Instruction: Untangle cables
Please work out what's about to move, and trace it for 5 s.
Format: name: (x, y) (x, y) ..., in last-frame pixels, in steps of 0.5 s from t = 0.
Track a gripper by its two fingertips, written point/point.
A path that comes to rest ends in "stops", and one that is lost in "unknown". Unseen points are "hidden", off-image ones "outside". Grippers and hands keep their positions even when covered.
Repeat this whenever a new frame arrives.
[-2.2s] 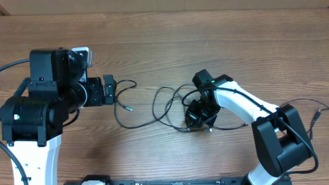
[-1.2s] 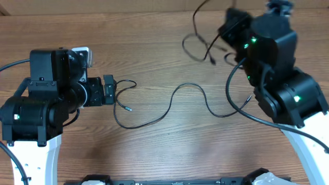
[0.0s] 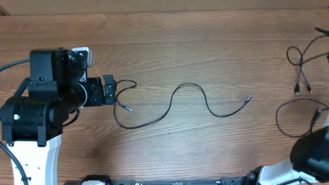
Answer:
short black cable: (307, 63) (308, 72) (309, 81) (310, 89) stops
long black cable with silver plugs: (172, 105) (172, 105) (172, 105) (172, 105) (172, 105) (172, 105) (172, 105) (170, 101) (169, 83) (213, 49) (269, 43)
robot's right gripper: outside outside (302, 59)/(315, 80) (239, 61)/(258, 72) (191, 92)/(210, 99) (161, 107)/(180, 117) (148, 111)/(164, 120) (144, 106)/(154, 113) (157, 82)/(157, 82) (223, 13)/(223, 13) (308, 19)/(308, 19)

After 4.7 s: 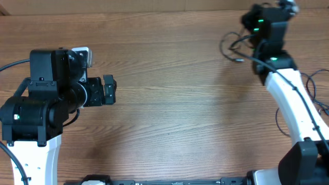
long black cable with silver plugs: (246, 37) (284, 46) (310, 62) (306, 73) (305, 78) (304, 82) stops
robot's left gripper: (84, 86)/(116, 84) (84, 86)/(116, 84) (84, 86)/(116, 84) (84, 86)/(116, 84) (84, 86)/(116, 84) (84, 86)/(116, 84) (84, 86)/(116, 84) (84, 86)/(116, 84) (84, 86)/(116, 84) (79, 90)/(112, 89) (77, 104)/(111, 106)
robot's right gripper: (262, 9)/(262, 9) outside outside (313, 47)/(322, 62) (299, 62)/(314, 84) (305, 71)/(324, 95) (253, 79)/(276, 91) (228, 88)/(256, 90) stops

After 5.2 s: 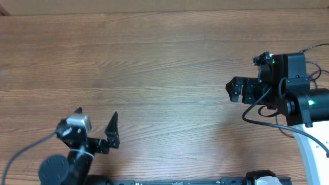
robot's left gripper: (83, 108)/(115, 112) (85, 103)/(115, 106) (78, 101)/(108, 101) (89, 109)/(116, 108) stops
robot's right gripper: (228, 87)/(256, 89) (228, 87)/(256, 89) (228, 87)/(256, 89) (228, 87)/(256, 89) (228, 87)/(256, 89) (228, 87)/(256, 89) (229, 87)/(257, 89) (237, 69)/(267, 71) (232, 78)/(260, 68) (229, 100)/(258, 87) (225, 103)/(251, 95)

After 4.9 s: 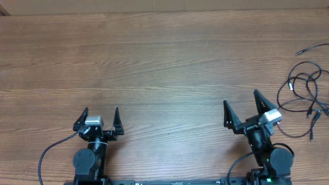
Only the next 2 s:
robot's right gripper: (227, 101)/(253, 91) (229, 106)/(255, 102) (233, 105)/(260, 102) stops

